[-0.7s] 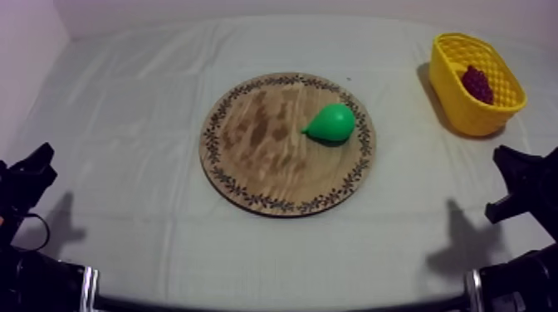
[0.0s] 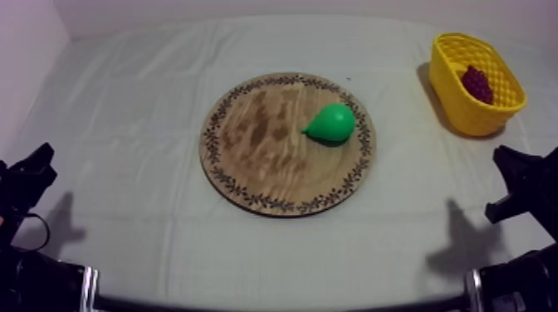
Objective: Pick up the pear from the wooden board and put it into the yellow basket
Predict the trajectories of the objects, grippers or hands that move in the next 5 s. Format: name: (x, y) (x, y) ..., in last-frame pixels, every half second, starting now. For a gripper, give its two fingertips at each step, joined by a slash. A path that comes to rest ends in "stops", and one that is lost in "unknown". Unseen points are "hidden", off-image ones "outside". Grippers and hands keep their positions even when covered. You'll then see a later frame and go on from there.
robot's right gripper: (500, 154)/(501, 154) (501, 152)/(502, 152) (516, 85)/(517, 84) outside outside (355, 27)/(355, 26) (353, 54)/(356, 44) (348, 83)/(358, 40) (341, 111)/(350, 64) (337, 129)/(345, 87) (338, 141)/(343, 106)

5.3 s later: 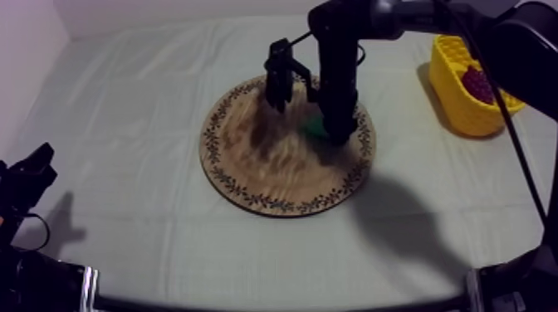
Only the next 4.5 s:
green toy pear: (328, 122) (344, 44) hidden (506, 57) (485, 80) (469, 95) (466, 94) stops
robot's right gripper: (335, 140)/(341, 111) (350, 67)/(363, 38) outside (488, 33)/(519, 30) (465, 81)/(498, 76) (485, 57)/(521, 52) (503, 73)/(531, 64) (503, 130)/(523, 119) (504, 150)/(507, 149) (504, 152)/(506, 151)

